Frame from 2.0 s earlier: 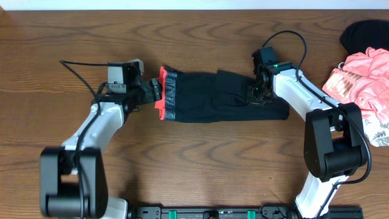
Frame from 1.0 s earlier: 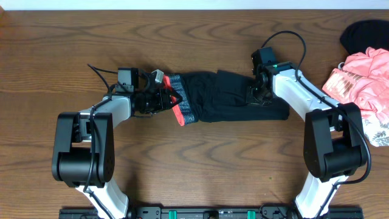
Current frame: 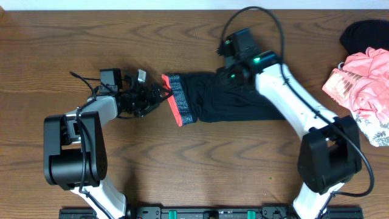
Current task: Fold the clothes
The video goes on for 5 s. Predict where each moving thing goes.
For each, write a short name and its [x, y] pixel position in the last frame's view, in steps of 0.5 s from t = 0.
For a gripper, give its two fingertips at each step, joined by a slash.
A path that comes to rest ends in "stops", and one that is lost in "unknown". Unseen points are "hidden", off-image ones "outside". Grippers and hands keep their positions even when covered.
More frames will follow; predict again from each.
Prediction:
black shorts with red and grey waistband: [224, 97] [224, 97] [224, 97] [224, 97] [224, 97] [224, 97] [225, 97] [225, 97] [216, 95] [196, 95] [182, 95]
robot's left gripper: [161, 97]/[173, 90] [163, 102]/[175, 93] [170, 102]/[183, 95] [173, 103]/[185, 96] [173, 103]/[184, 97] [173, 101]/[187, 95] [178, 96]/[188, 92] [181, 95]/[182, 95] [167, 85]/[168, 85] [148, 85]/[149, 85] [130, 87]/[130, 87]
robot's right gripper: [222, 80]/[225, 79] [203, 95]/[205, 95] [197, 102]/[198, 102] [192, 108]/[194, 108] [193, 109]/[194, 109] [193, 110]/[194, 109] [193, 110]/[194, 110] [193, 110]/[194, 110] [195, 107]/[197, 107] [225, 80]/[227, 80] [230, 80]/[231, 80]

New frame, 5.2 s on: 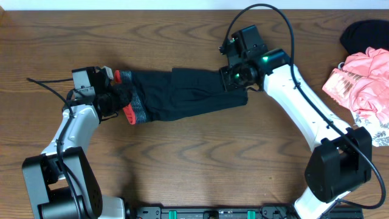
black shorts with red and grey waistband: [181, 95] [174, 92] [163, 92] [162, 93] [167, 96] [173, 99] [179, 102] [187, 103] stops
robot's left gripper: [131, 87]/[131, 87] [124, 78]/[124, 78] [117, 77]/[117, 77] [115, 78]/[116, 78] [116, 82]/[117, 82] [116, 84]/[117, 83] [112, 86]/[122, 83] [117, 100]/[127, 96] [128, 124]/[138, 117] [133, 124]/[141, 116] [142, 131]/[149, 121]
robot's right gripper: [223, 81]/[225, 80] [221, 87]/[222, 86] [223, 88]/[224, 88] [216, 81]/[217, 81] [205, 82]/[205, 82] [215, 98]/[215, 98] [231, 102]/[231, 102] [244, 102]/[244, 102] stops

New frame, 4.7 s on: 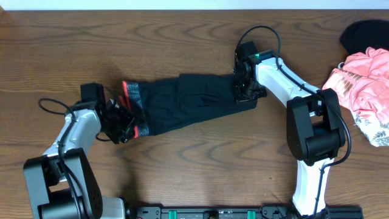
robot's left gripper: [139, 124]/[145, 115] [138, 127]/[145, 116] [133, 134]/[142, 117] [147, 144]/[155, 123] [143, 133]/[151, 114] [133, 119]/[143, 102] [137, 112]/[145, 98] [133, 113]/[143, 100] [127, 110]/[138, 97] [141, 121]/[147, 108] [146, 133]/[149, 118]

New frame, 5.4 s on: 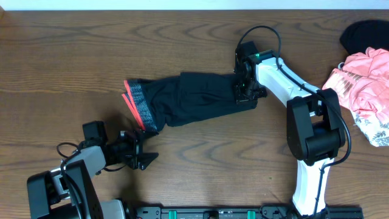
black shorts with red and grey waistband: [188, 101] [189, 98] [190, 96] [190, 95] [190, 95] [185, 96] [175, 97] [152, 95] [149, 93] [159, 92] [168, 92]
robot's left gripper: [158, 148]/[159, 129] [144, 123]/[148, 108] [136, 108]/[145, 95] [138, 103]/[146, 91] [139, 101]/[140, 101] [137, 103]/[138, 102] [122, 91]/[122, 90] [88, 85]/[89, 84] [98, 71]/[99, 71] [130, 66]/[131, 66] [163, 73]/[163, 74]
robot's right gripper: [244, 102]/[244, 102] [244, 102]/[244, 102] [245, 102]/[245, 102] [245, 102]/[245, 102] [245, 103]/[245, 103] [246, 98]/[246, 98] [271, 74]/[271, 74] [278, 76]/[278, 76] [277, 79]/[277, 79] [269, 81]/[269, 81] [266, 83]/[266, 83]

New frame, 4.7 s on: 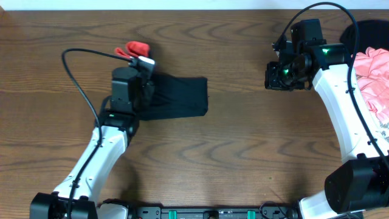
black shorts with red and grey waistband: [163, 92] [172, 91] [178, 90] [182, 90] [184, 90] [185, 90] [186, 90] [188, 91] [190, 94] [193, 96] [195, 99]
robot's left gripper: [143, 67]/[144, 67] [174, 80]/[175, 81] [177, 74]/[177, 75] [176, 67]/[177, 68] [175, 68]/[175, 68] [186, 72]/[186, 72] [188, 72]/[189, 73] [197, 77]/[198, 77] [201, 80]/[202, 80] [209, 86]/[209, 86] [216, 90]/[226, 100]
robot's right gripper: [267, 82]/[267, 82] [265, 83]/[265, 83] [261, 83]/[261, 83] [238, 98]/[238, 98] [224, 105]/[224, 105] [220, 103]/[220, 103] [218, 106]/[218, 106] [218, 106]/[218, 106] [222, 106]/[222, 106] [236, 92]/[236, 92] [237, 92]/[237, 92]

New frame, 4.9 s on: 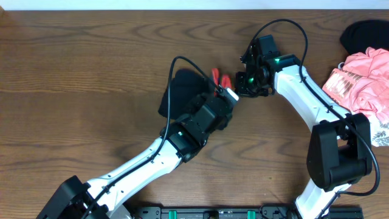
black shorts with red and grey waistband: [194, 99] [196, 100] [197, 102] [198, 103] [198, 103] [198, 102] [197, 103] [197, 104] [196, 107] [195, 111] [194, 113]
robot's left gripper: [215, 90]/[224, 99] [214, 89]/[224, 99] [187, 78]/[199, 84] [189, 94]/[200, 99] [184, 93]/[195, 96] [174, 87]/[188, 90] [152, 92]/[168, 90] [163, 94]/[170, 92] [178, 104]/[181, 104] [177, 99]/[185, 97] [177, 85]/[185, 83]
robot's right gripper: [237, 92]/[237, 92] [237, 92]/[237, 92] [223, 89]/[223, 89] [216, 101]/[216, 100] [216, 104]/[216, 104] [218, 105]/[218, 105] [211, 109]/[211, 109] [227, 89]/[227, 89] [227, 83]/[227, 83] [229, 100]/[229, 100] [222, 118]/[222, 118]

